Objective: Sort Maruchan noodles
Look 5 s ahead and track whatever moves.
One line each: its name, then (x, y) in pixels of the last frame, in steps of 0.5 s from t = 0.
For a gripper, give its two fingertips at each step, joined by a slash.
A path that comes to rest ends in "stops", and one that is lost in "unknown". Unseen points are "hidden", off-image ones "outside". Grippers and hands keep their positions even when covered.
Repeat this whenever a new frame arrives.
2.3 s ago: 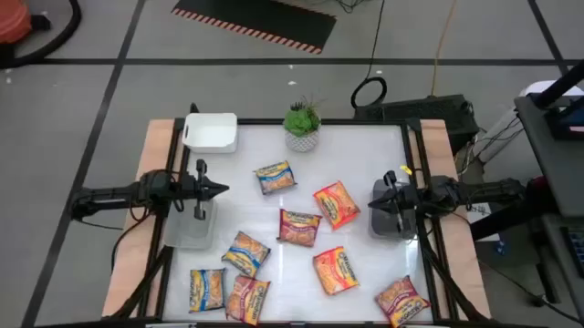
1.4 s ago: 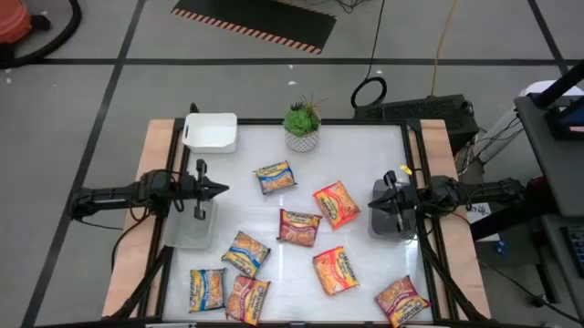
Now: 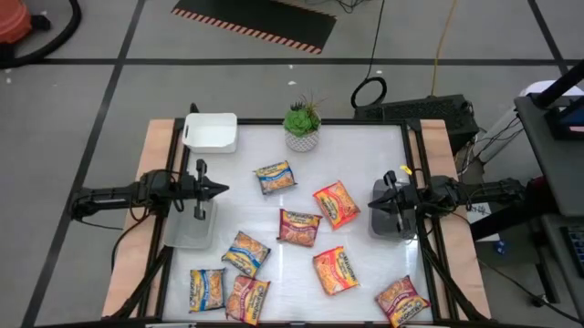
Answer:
robot's left gripper: (229, 188)/(229, 189) (229, 188)/(229, 189) (229, 188)/(229, 189) (229, 188)/(229, 189) (229, 188)/(229, 189) (229, 188)/(229, 189) (229, 188)/(229, 189) (228, 184)/(228, 185) (225, 181)/(225, 182) (246, 182)/(246, 183) (261, 185)/(261, 185)
robot's right gripper: (368, 207)/(368, 207) (368, 207)/(368, 207) (368, 207)/(368, 207) (368, 207)/(368, 207) (368, 207)/(368, 207) (368, 207)/(368, 207) (368, 207)/(368, 207) (370, 205)/(370, 205) (367, 197)/(367, 197) (367, 184)/(367, 184) (372, 175)/(372, 175)

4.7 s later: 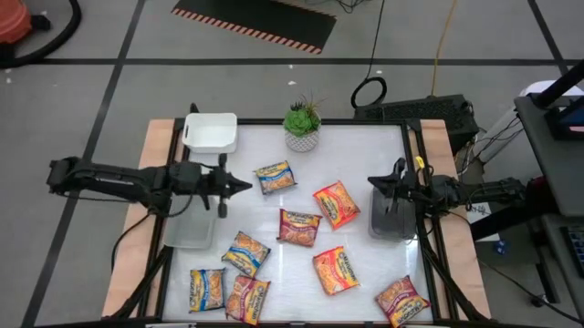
robot's left gripper: (253, 186)/(253, 186) (265, 189)/(265, 190) (265, 217)/(265, 217) (264, 239)/(264, 239) (279, 241)/(279, 247) (284, 238)/(284, 247) (279, 234)/(280, 242) (274, 231)/(276, 241) (278, 232)/(281, 246) (274, 227)/(278, 239) (278, 228)/(280, 237)
robot's right gripper: (368, 180)/(368, 180) (373, 174)/(373, 174) (346, 179)/(346, 179) (325, 204)/(325, 204) (326, 210)/(326, 210) (330, 212)/(330, 212) stops

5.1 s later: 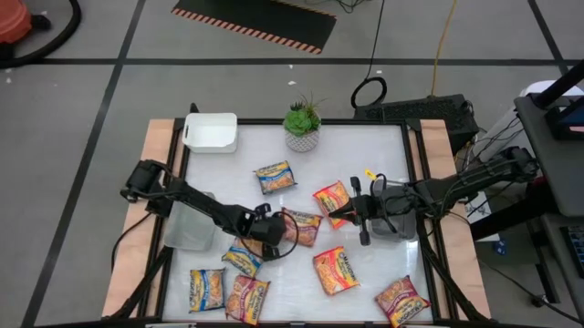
maroon Maruchan noodle packet: (300, 227) (300, 224) (290, 213) (279, 199) (280, 190) (285, 197) (286, 202) stops
robot's left gripper: (280, 229)/(281, 236) (281, 231)/(281, 232) (277, 212)/(277, 212) (271, 191)/(271, 191) (271, 182)/(271, 182) (277, 189)/(277, 189) (279, 194)/(279, 194) (279, 194)/(279, 194) (281, 197)/(281, 197) (281, 197)/(281, 197) (275, 193)/(277, 201)
robot's right gripper: (328, 215)/(328, 215) (328, 215)/(328, 215) (328, 208)/(328, 208) (327, 198)/(327, 197) (310, 209)/(312, 198) (300, 214)/(302, 199) (296, 216)/(298, 199) (295, 214)/(297, 198) (288, 219)/(289, 203) (287, 213)/(287, 204) (289, 212)/(289, 204)

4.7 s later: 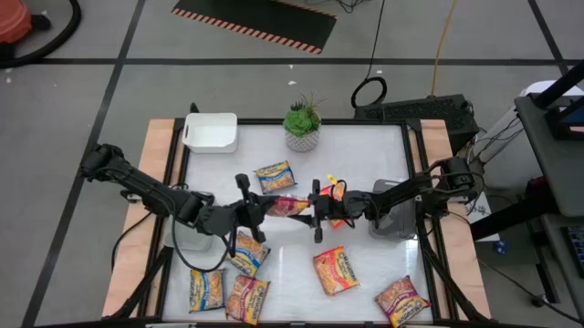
maroon Maruchan noodle packet: (287, 206) (292, 202) (296, 198) (297, 206) (297, 212) (297, 211) (296, 212) (293, 213) (293, 213) (292, 212) (286, 205)
robot's left gripper: (280, 197)/(280, 197) (265, 187)/(270, 202) (262, 181)/(268, 200) (269, 199)/(270, 218) (280, 196)/(282, 214) (295, 200)/(296, 217) (298, 196)/(299, 213) (297, 201)/(298, 217) (298, 209)/(297, 220) (298, 210)/(297, 218) (293, 206)/(293, 214)
robot's right gripper: (287, 212)/(287, 205) (293, 208)/(293, 201) (300, 208)/(301, 201) (304, 217)/(305, 211) (307, 220)/(308, 213) (306, 220)/(308, 213) (305, 223)/(307, 216) (305, 222)/(306, 215) (304, 221)/(305, 214) (303, 220)/(304, 213) (302, 217)/(305, 203)

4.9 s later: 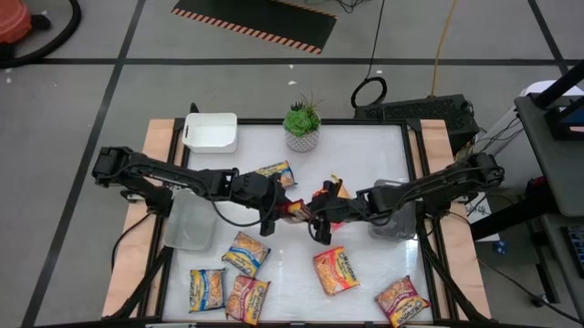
maroon Maruchan noodle packet: (292, 211) (263, 180) (233, 148) (208, 130) (189, 121) (187, 120) (186, 120) (191, 122) (195, 123) stops
robot's left gripper: (295, 208)/(294, 216) (276, 184)/(278, 191) (239, 145)/(245, 150) (199, 127)/(207, 129) (185, 127)/(193, 126) (183, 125)/(190, 123) (184, 123)/(190, 121) (185, 122)/(191, 120) (190, 123)/(197, 121) (194, 123)/(207, 121) (184, 120)/(197, 117)
robot's right gripper: (302, 218)/(304, 205) (319, 203)/(325, 188) (331, 203)/(336, 189) (328, 201)/(333, 187) (325, 200)/(330, 185) (323, 197)/(328, 181) (321, 193)/(326, 177) (318, 188)/(322, 172) (317, 185)/(322, 168) (317, 189)/(321, 172) (319, 191)/(324, 175)

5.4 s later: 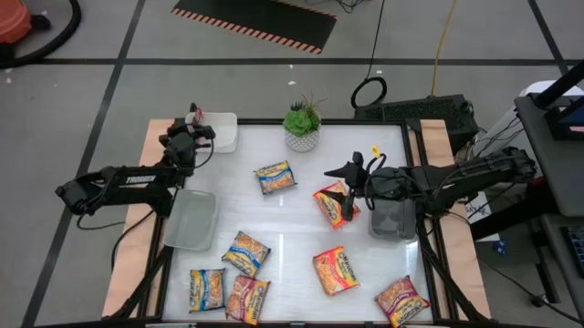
robot's left gripper: (183, 120)/(195, 117) (188, 114)/(192, 114) (190, 118)/(193, 117) (192, 111)/(192, 111) (194, 115)/(201, 114) (185, 120)/(200, 120) (185, 122)/(200, 123) (184, 122)/(199, 123) (182, 123)/(200, 125) stops

